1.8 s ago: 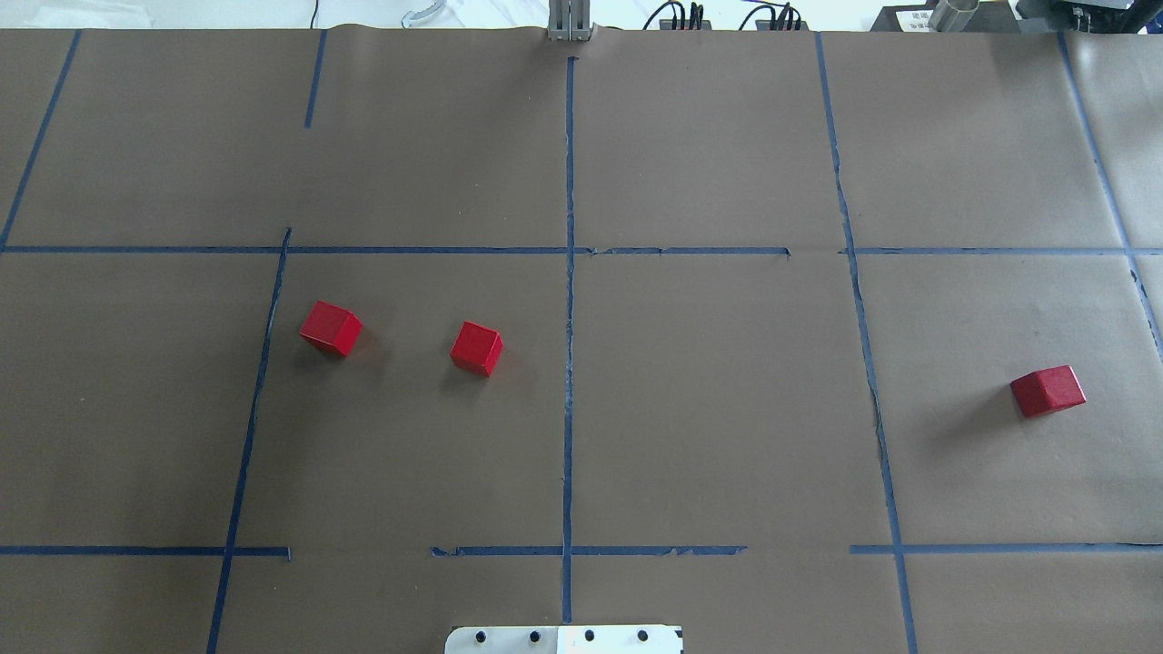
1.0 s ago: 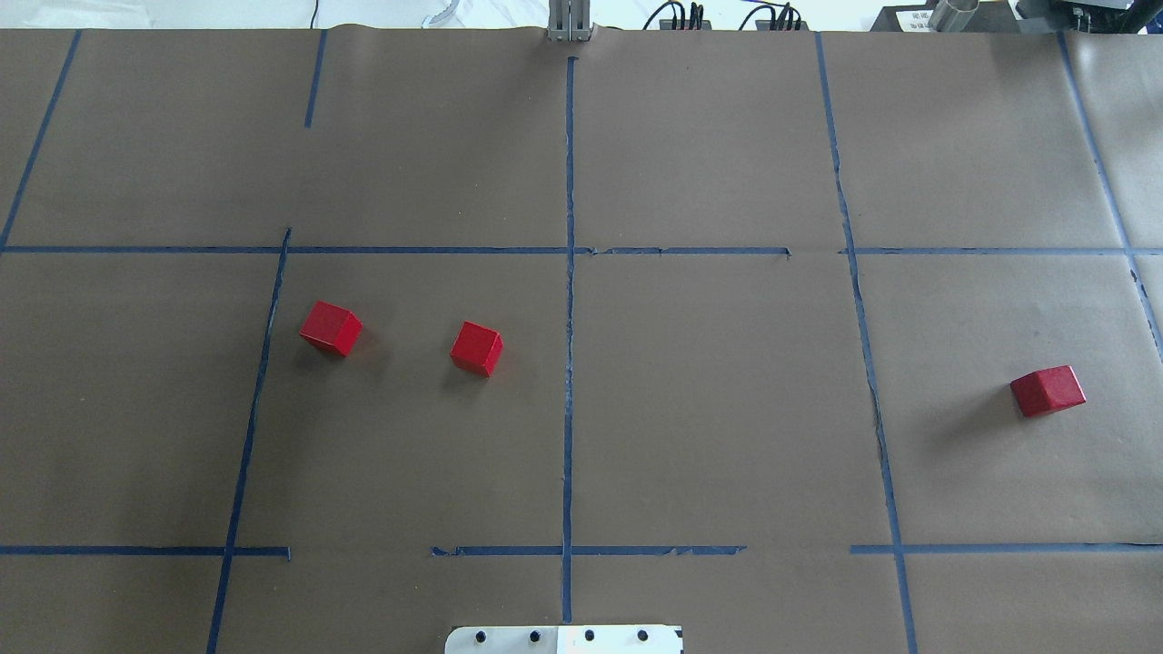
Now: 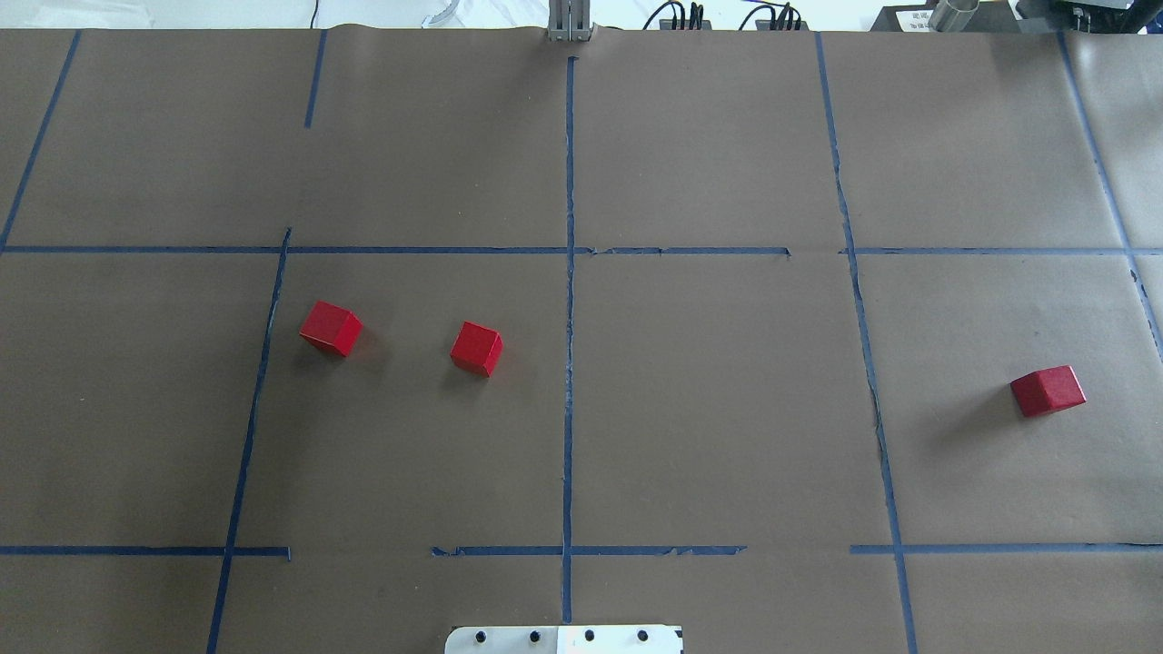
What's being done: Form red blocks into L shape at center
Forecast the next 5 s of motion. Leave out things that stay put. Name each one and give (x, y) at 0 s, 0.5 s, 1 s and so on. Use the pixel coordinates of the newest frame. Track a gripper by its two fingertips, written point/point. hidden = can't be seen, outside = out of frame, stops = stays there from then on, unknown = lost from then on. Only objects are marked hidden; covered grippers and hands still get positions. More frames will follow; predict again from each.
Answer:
red cube: (1049, 391) (1049, 391) (1049, 391) (1049, 391) (1049, 391) (1049, 391) (970, 366) (892, 342) (708, 355) (617, 363) (588, 377)
robot's right gripper: outside outside (1096, 344)/(1161, 334) (1057, 374)/(1122, 365) (1039, 395)/(1103, 385) (1026, 394)/(1085, 384) (1016, 380)/(1053, 374) (872, 339)/(908, 337) (673, 351)/(712, 354) (590, 355)/(629, 359) (570, 370)/(609, 375)

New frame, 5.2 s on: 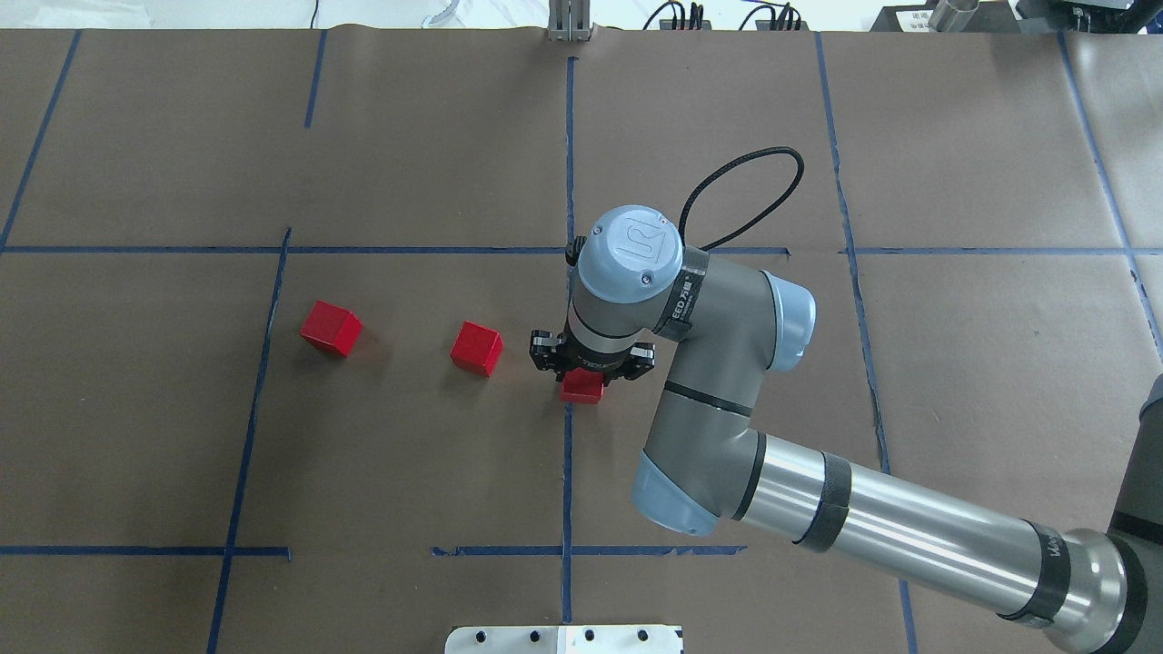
robot's left gripper: outside outside outside outside outside outside (200, 291)/(259, 311) (362, 332)/(423, 357) (418, 352)/(479, 377) (435, 345)/(495, 370) (443, 337)/(501, 363)
robot's right gripper: (565, 374)/(605, 379) (557, 386)/(596, 389) (555, 390)/(595, 393) (543, 385)/(595, 390) (549, 360)/(621, 368) (658, 293)/(733, 306) (787, 274)/(861, 280) (840, 287)/(914, 287) stops

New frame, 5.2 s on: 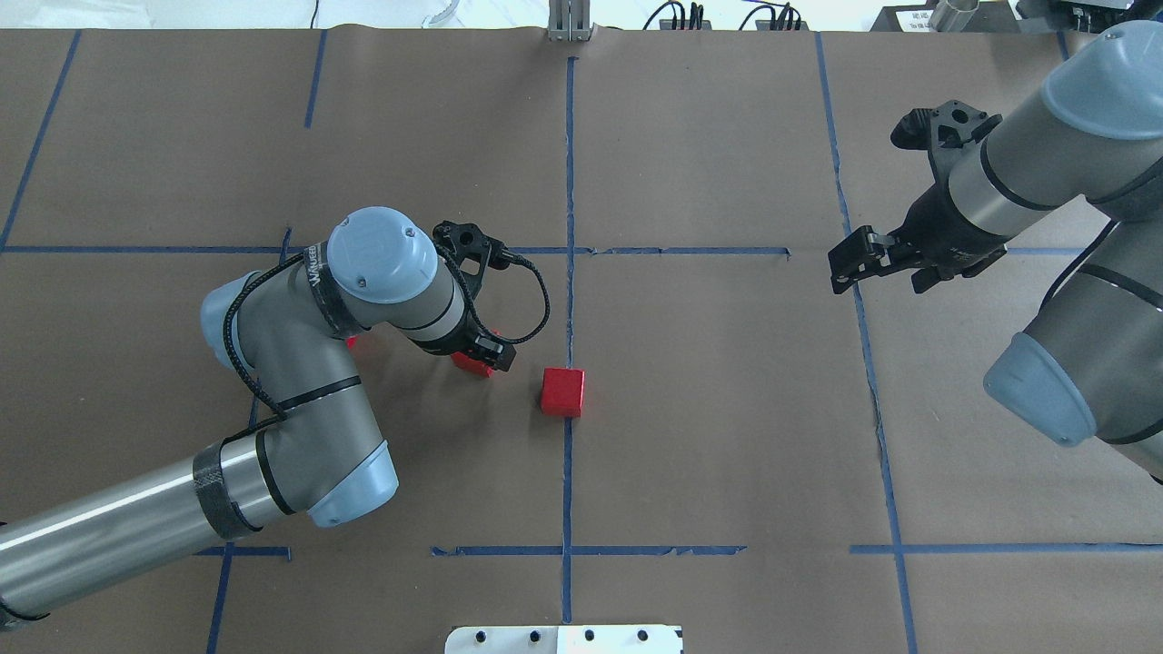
red cube: (476, 351) (500, 335) (524, 319) (557, 333) (564, 351) stops
robot's left gripper: (446, 340)/(503, 365) (477, 335)/(513, 348) (519, 313)/(557, 320) (544, 334)/(584, 336) (546, 354)/(585, 356) (549, 366)/(589, 368) (551, 367)/(591, 368) (542, 365)/(600, 367) (515, 341)/(586, 343) (395, 291)/(464, 305) (307, 294)/(369, 316)

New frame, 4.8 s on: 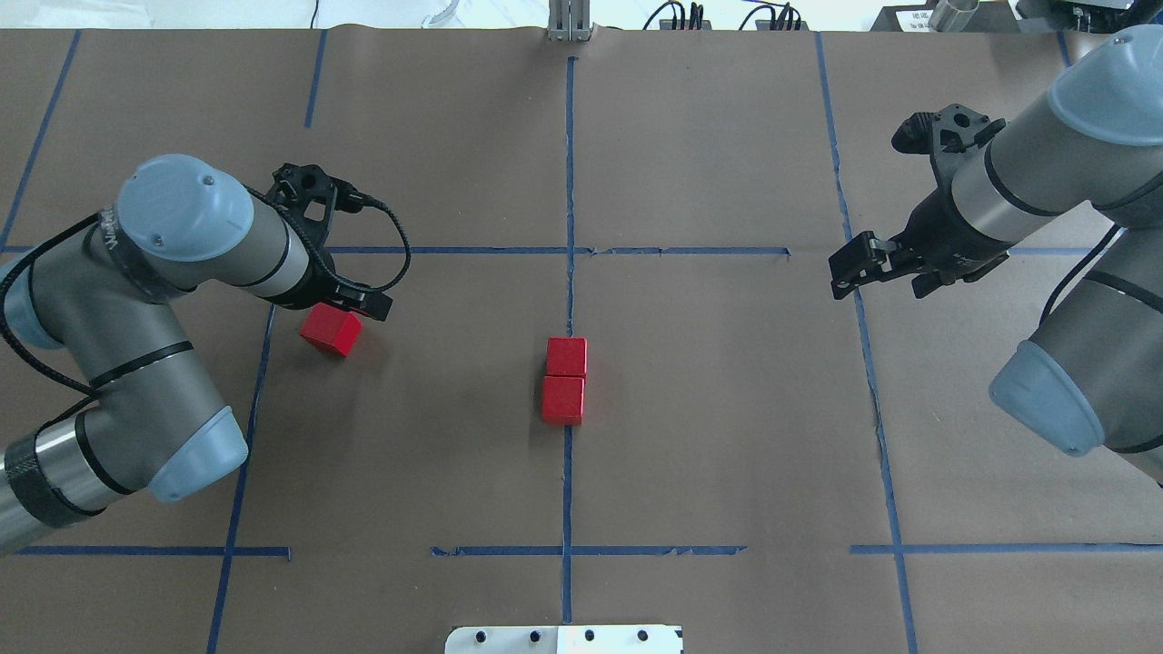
red cube: (331, 329) (331, 329) (331, 329) (331, 329) (331, 329) (350, 322) (401, 311) (450, 321) (479, 335) (498, 342) (508, 347)
robot's left gripper: (322, 291)/(386, 312) (295, 295)/(356, 319) (295, 305)/(356, 325) (300, 306)/(361, 326) (308, 309)/(361, 327) (334, 309)/(372, 317) (385, 301)/(424, 287) (442, 353)/(468, 320) (467, 362)/(476, 323) (486, 363)/(489, 323) (508, 362)/(508, 322)
robot's right gripper: (837, 293)/(912, 291) (837, 293)/(911, 292) (837, 293)/(911, 292) (837, 293)/(911, 292) (840, 295)/(914, 293) (841, 295)/(915, 294) (844, 296)/(918, 295) (858, 305)/(932, 305) stops

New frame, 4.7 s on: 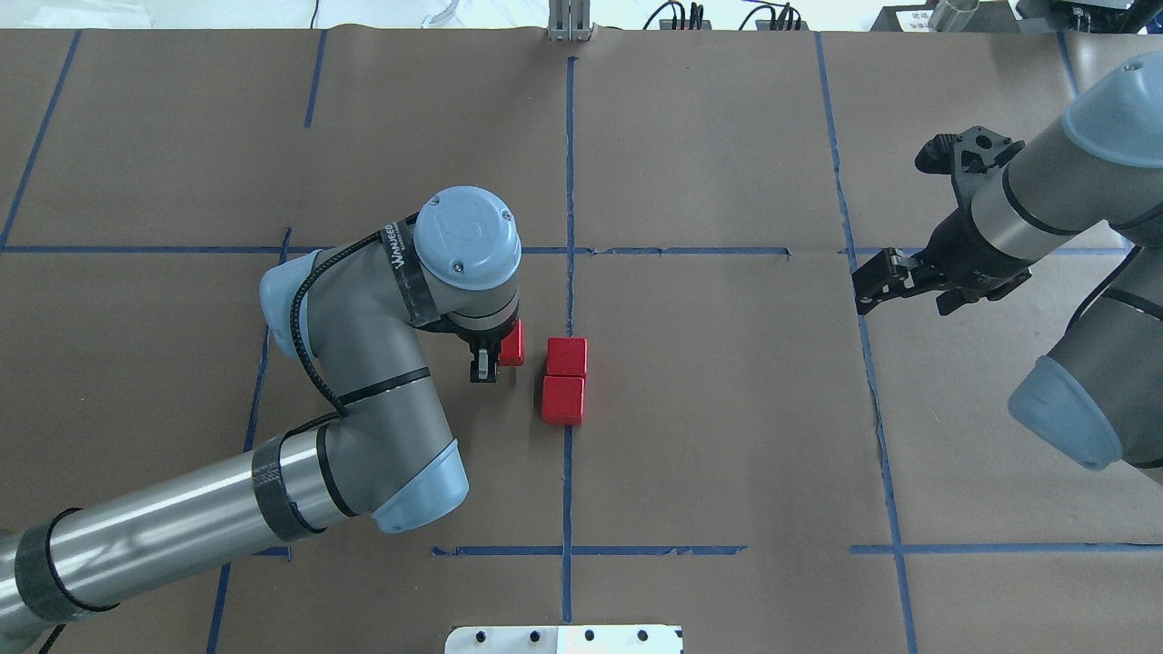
red cube: (503, 343) (510, 348) (517, 353) (523, 358) stops
robot's left gripper: (492, 364)/(494, 324) (513, 363)/(512, 324) (515, 377)/(515, 338) (516, 380)/(516, 342) (516, 384)/(516, 345) (522, 390)/(523, 346) (525, 400)/(527, 334) (510, 359)/(519, 289) (383, 330)/(426, 265) (149, 291)/(223, 250) outside
robot's right gripper: (861, 308)/(936, 309) (861, 308)/(936, 309) (861, 308)/(936, 309) (861, 308)/(936, 309) (861, 307)/(936, 308) (861, 307)/(936, 308) (860, 307)/(935, 308) (869, 295)/(944, 296) (941, 246)/(1018, 255) (1081, 231)/(1154, 235) outside

